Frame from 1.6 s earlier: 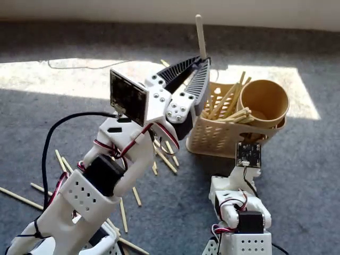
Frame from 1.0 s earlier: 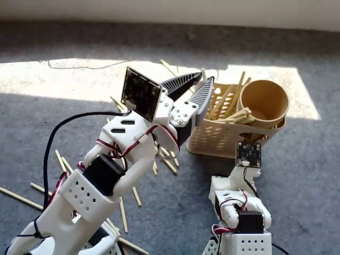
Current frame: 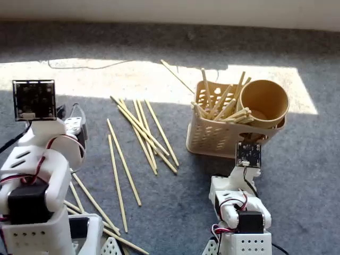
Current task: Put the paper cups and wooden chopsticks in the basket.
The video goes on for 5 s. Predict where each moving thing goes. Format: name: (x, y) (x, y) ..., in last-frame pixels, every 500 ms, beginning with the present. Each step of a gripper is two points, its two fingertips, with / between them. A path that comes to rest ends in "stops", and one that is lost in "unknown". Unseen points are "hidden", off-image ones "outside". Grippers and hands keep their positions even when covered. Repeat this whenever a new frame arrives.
wooden chopstick: hidden hidden hidden (40, 207) (41, 206) (39, 202) (36, 183) (33, 165) (55, 124) (103, 82) (152, 60)
left gripper: (64, 106)/(76, 105) (37, 151)/(50, 147) (11, 196)/(24, 190) (22, 202)/(35, 195) (28, 203)/(38, 196) (31, 196)/(37, 193) (30, 175)/(35, 173) (28, 158)/(34, 156) (51, 117)/(57, 116) (98, 75)/(105, 74) (146, 47)/(154, 48)

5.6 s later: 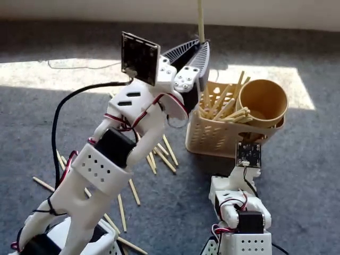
wooden chopstick: (203, 55) (214, 115) stops
wooden chopstick: (117, 183) (117, 183) (117, 183) (117, 183) (117, 183) (117, 183) (117, 183) (110, 182) (99, 176) (101, 160) (107, 139)
wooden chopstick: (74, 204) (74, 204) (74, 204) (74, 204) (74, 204) (74, 204) (74, 204) hidden (47, 182) stops
wooden chopstick: (103, 229) (103, 229) (103, 229) (103, 229) (103, 229) (103, 229) (103, 229) (100, 229) (96, 228) stops
left gripper: (199, 40)/(207, 42) (202, 54)/(218, 58) (169, 68)/(186, 71) (119, 95)/(134, 96) (98, 117)/(113, 118) (98, 135)/(112, 137) (105, 145)/(117, 146) (106, 145)/(115, 145) (103, 137)/(108, 138) (103, 119)/(109, 120) (107, 99)/(114, 100)

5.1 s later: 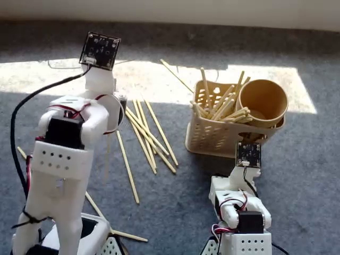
wooden chopstick: (108, 134) (142, 109) (147, 54) (176, 58) (198, 86) (206, 116) stops
left gripper: (108, 95)/(115, 96) (132, 62)/(140, 64) (121, 24)/(129, 25) (152, 26)/(161, 27) (176, 34)/(188, 35) (163, 47)/(178, 48) (123, 68)/(135, 67) (106, 95)/(119, 95) (106, 113)/(118, 113) (109, 121)/(120, 121) (111, 125)/(120, 125)

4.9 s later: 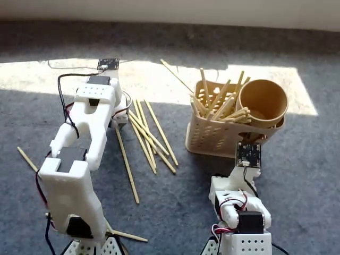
wooden chopstick: (126, 159) (114, 163) (113, 163) (111, 160) (118, 149) (132, 121) (161, 88) (177, 59) (201, 74) (208, 114) (208, 116)
left gripper: (111, 125)/(121, 125) (112, 125)/(117, 125) (112, 125)/(117, 125) (108, 121)/(114, 121) (115, 110)/(121, 110) (126, 83)/(133, 84) (150, 52)/(159, 54) (158, 25)/(168, 26) (194, 32)/(203, 35) (202, 52)/(214, 56) (151, 60)/(162, 62)

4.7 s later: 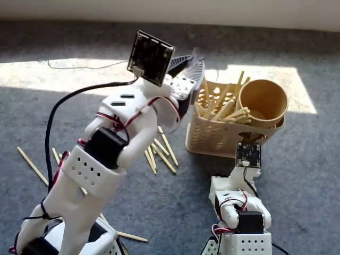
wooden chopstick: (148, 137) (148, 137) (148, 137) (148, 137) (147, 137) (145, 138) (143, 139) (139, 141) (128, 146) (121, 147) (118, 147)
wooden chopstick: (140, 125) (140, 125) (140, 125) (140, 125) (143, 123) (146, 120) stops
left gripper: (192, 56)/(203, 59) (124, 63)/(134, 64) (120, 79)/(132, 80) (117, 96)/(129, 96) (117, 103)/(129, 104) (119, 109)/(130, 109) (120, 113)/(130, 113) (121, 115)/(130, 114) (122, 116)/(128, 116) (117, 117)/(123, 117) (114, 116)/(120, 116)

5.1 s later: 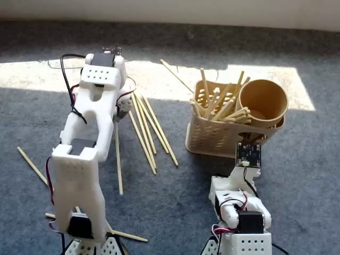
wooden chopstick: (117, 147) (137, 118) (156, 90) (176, 61) (187, 56) (203, 88) (209, 115) stops
left gripper: (114, 116)/(119, 116) (131, 84)/(137, 84) (148, 51)/(155, 51) (165, 18)/(173, 19) (171, 15)/(179, 14) (192, 32)/(205, 34) (189, 43)/(206, 47) (138, 47)/(154, 49) (111, 83)/(125, 83) (118, 104)/(131, 104) (123, 110)/(135, 111)

